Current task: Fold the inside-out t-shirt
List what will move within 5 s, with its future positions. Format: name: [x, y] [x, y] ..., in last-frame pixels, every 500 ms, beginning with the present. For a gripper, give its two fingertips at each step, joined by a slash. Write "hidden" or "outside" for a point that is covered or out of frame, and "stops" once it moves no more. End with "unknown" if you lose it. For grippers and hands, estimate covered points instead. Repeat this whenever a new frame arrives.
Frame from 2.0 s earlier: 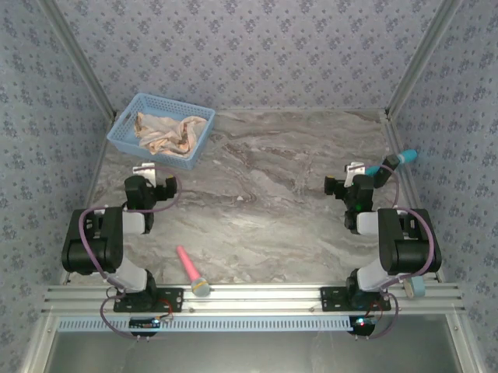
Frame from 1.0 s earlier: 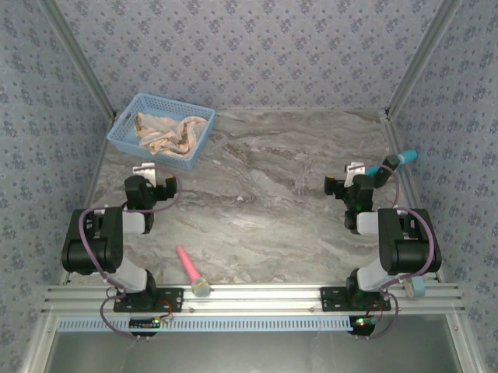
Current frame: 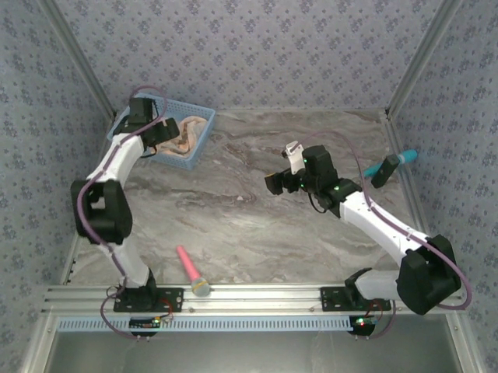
peach patterned t-shirt: [169, 134] [190, 141] [239, 180] [234, 191] [233, 189] [261, 159] [309, 216] stops
blue plastic basket: [161, 131] [164, 128] [164, 128] [164, 128] [164, 128] [164, 129] [168, 133] [179, 147] [174, 150] [164, 142] [158, 136]
robot's left gripper: [147, 140]/[171, 130] [168, 115]/[169, 114] [204, 157]/[229, 162] [174, 178]/[199, 171] [161, 184]/[184, 171] [147, 177]/[167, 160] [168, 159]/[179, 152] [140, 169]/[146, 169] [123, 155]/[147, 149] [135, 190]/[158, 177] [143, 193]/[164, 179]
robot's right gripper: [269, 177]/[292, 165] [278, 171]/[304, 160] [295, 176]/[323, 170] [249, 201]/[267, 191] [246, 194]/[246, 194] [305, 139]/[305, 139] [292, 190]/[309, 186] [282, 183]/[299, 177] [243, 207]/[258, 199] [191, 179]/[202, 172] [172, 177]/[183, 168]

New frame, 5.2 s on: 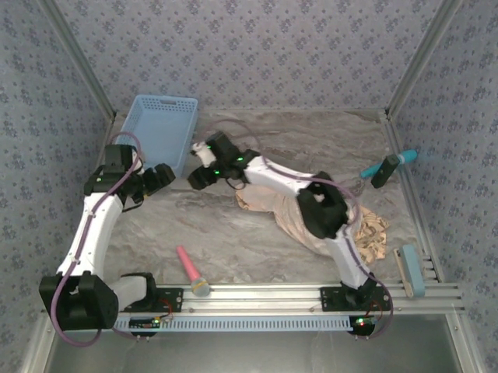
peach patterned t-shirt: [312, 217] [312, 217] [304, 212] [261, 188] [241, 183] [242, 193] [256, 191] [278, 179] [291, 168] [275, 150] [280, 115]
robot's left gripper: [151, 190]/[171, 177] [176, 203]/[192, 195] [176, 205]/[192, 198] [184, 179]/[202, 172] [186, 188]/[206, 183] [213, 179]/[213, 179] [208, 153]/[209, 154] [229, 124]/[230, 125] [234, 122]/[234, 123] [234, 83]/[235, 84] [241, 97]/[242, 98]
robot's right gripper: [191, 181]/[204, 171] [234, 195]/[246, 188] [232, 189]/[232, 189] [228, 115]/[229, 115] [249, 124]/[249, 124] [258, 141]/[258, 141] [281, 144]/[282, 144] [336, 88]/[336, 88] [376, 88]/[377, 88] [333, 50]/[334, 50] [335, 65]/[336, 65]

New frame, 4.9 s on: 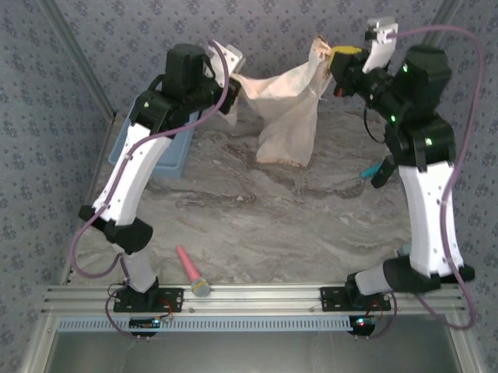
peach patterned t-shirt: [280, 105] [272, 154] [258, 195] [255, 206] stops
robot's left gripper: [238, 82]/[239, 82] [220, 104]/[221, 105] [216, 117]/[222, 121] [209, 137]/[226, 140] [198, 205]/[209, 205] [199, 200]/[200, 200] [185, 188]/[191, 188] [192, 212]/[192, 212] [176, 206]/[185, 204] [181, 214]/[190, 212] [179, 213]/[180, 213]
robot's right gripper: [334, 51]/[335, 51] [346, 71]/[347, 70] [300, 76]/[302, 76] [302, 134]/[314, 136] [288, 221]/[302, 219] [303, 240]/[304, 240] [299, 241]/[314, 239] [302, 248]/[303, 248] [346, 239]/[351, 242] [267, 235]/[278, 232] [245, 274]/[246, 272]

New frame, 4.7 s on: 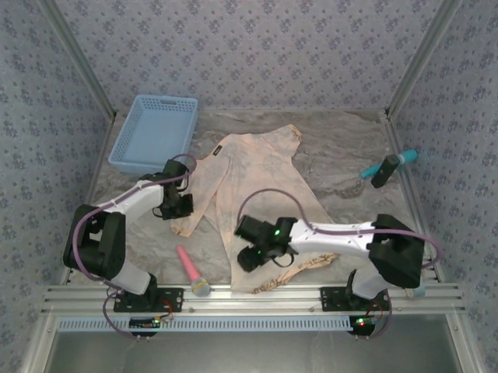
robot's left gripper: [185, 214]/[186, 214] [171, 210]/[171, 209] [180, 227]/[191, 222] [184, 221]/[184, 221] [159, 218]/[168, 209] [179, 219]/[192, 212] [173, 222]/[185, 216] [164, 213]/[177, 206] [219, 204]/[234, 206] [284, 239]/[290, 256] [294, 254]/[295, 269]
robot's right gripper: [245, 263]/[258, 254] [259, 263]/[259, 262] [245, 274]/[255, 260] [253, 271]/[253, 270] [286, 238]/[298, 232] [268, 246]/[282, 241] [273, 232]/[273, 232] [245, 261]/[245, 261] [284, 229]/[297, 228] [323, 241]/[335, 251] [331, 247]/[332, 247]

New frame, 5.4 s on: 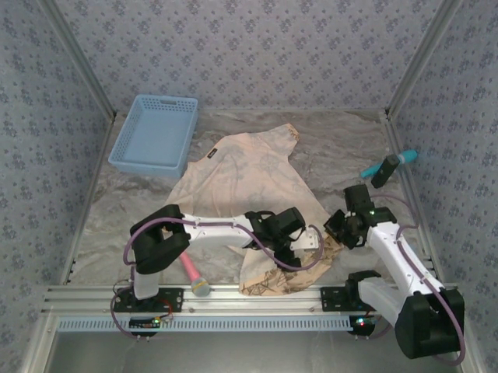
peach patterned t-shirt: [253, 205] [252, 205] [251, 205] [250, 205] [250, 203] [249, 202] [260, 194] [264, 196] [264, 201] stops
robot's left gripper: [296, 244]/[299, 265] [303, 230]/[312, 251] [300, 230]/[300, 230] [281, 207]/[282, 207] [268, 198]/[268, 198] [255, 187]/[255, 188] [195, 167]/[195, 167] [208, 202]/[220, 202] [229, 202]/[239, 205] [176, 196]/[203, 198] [182, 193]/[203, 193]
robot's right gripper: [329, 234]/[329, 234] [325, 226]/[325, 226] [323, 218]/[324, 218] [278, 237]/[286, 234] [268, 236]/[283, 226] [274, 216]/[274, 215] [318, 170]/[318, 170] [294, 198]/[306, 194] [275, 213]/[288, 207] [282, 200]/[282, 199] [285, 175]/[285, 175]

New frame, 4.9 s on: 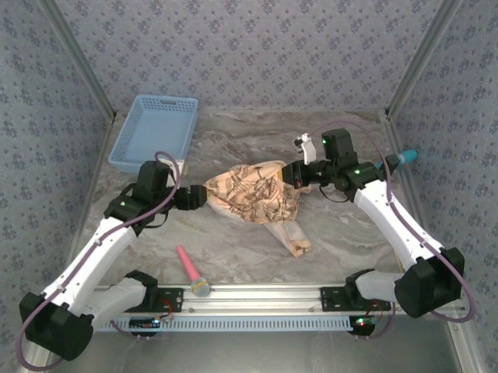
peach patterned t-shirt: [258, 200] [270, 211] [264, 212] [270, 210] [274, 208] [271, 209] [267, 210] [265, 211] [265, 215] [265, 216] [265, 211]
robot's left gripper: [182, 191]/[204, 192] [195, 204]/[213, 198] [245, 197]/[260, 204] [253, 187]/[253, 187] [238, 204]/[239, 204] [232, 209]/[246, 213] [253, 194]/[265, 199] [243, 166]/[250, 166] [242, 198]/[254, 200] [248, 216]/[249, 216] [242, 180]/[242, 180]
robot's right gripper: [279, 174]/[279, 174] [300, 204]/[300, 204] [283, 187]/[283, 187] [287, 170]/[287, 170] [310, 203]/[320, 205] [277, 201]/[288, 198] [273, 201]/[273, 201] [267, 239]/[268, 238] [268, 199]/[280, 193] [272, 212]/[272, 212] [300, 189]/[301, 189]

